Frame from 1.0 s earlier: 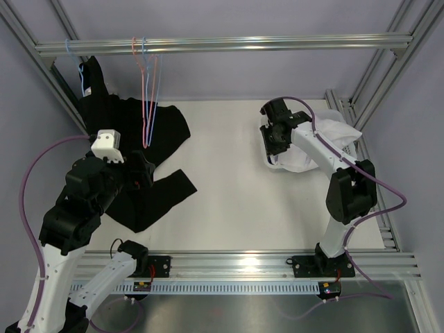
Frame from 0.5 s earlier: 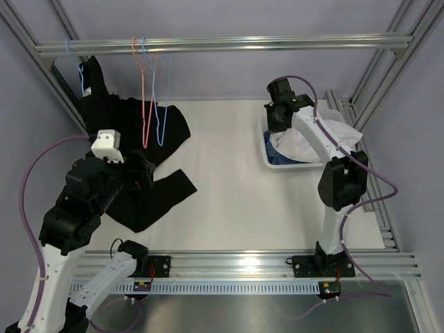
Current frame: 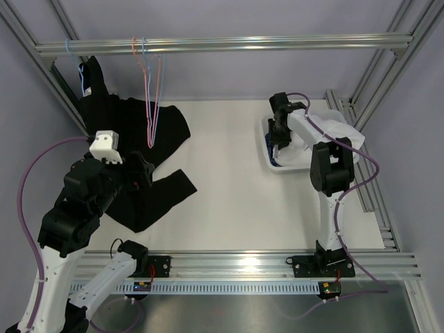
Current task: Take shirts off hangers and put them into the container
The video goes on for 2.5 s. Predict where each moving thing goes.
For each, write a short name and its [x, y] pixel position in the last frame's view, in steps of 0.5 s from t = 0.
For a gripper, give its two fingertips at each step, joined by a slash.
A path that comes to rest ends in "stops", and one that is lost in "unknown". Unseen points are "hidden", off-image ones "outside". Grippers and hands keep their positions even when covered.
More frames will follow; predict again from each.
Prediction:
white shirt: [319, 141] [309, 141] [303, 141] [295, 141] stops
white plastic basket: [307, 141] [305, 141] [303, 142] [296, 142] stops
robot's left gripper: [123, 165]/[152, 165] [124, 165]/[153, 165] [124, 167]/[153, 167] [125, 167]/[153, 167] [125, 163]/[154, 162] [113, 157]/[144, 154]
robot's right gripper: [273, 148]/[279, 148] [319, 119]/[339, 128] [306, 151]/[322, 159] [304, 139]/[323, 148] [328, 112]/[354, 123] [370, 129]/[407, 138]

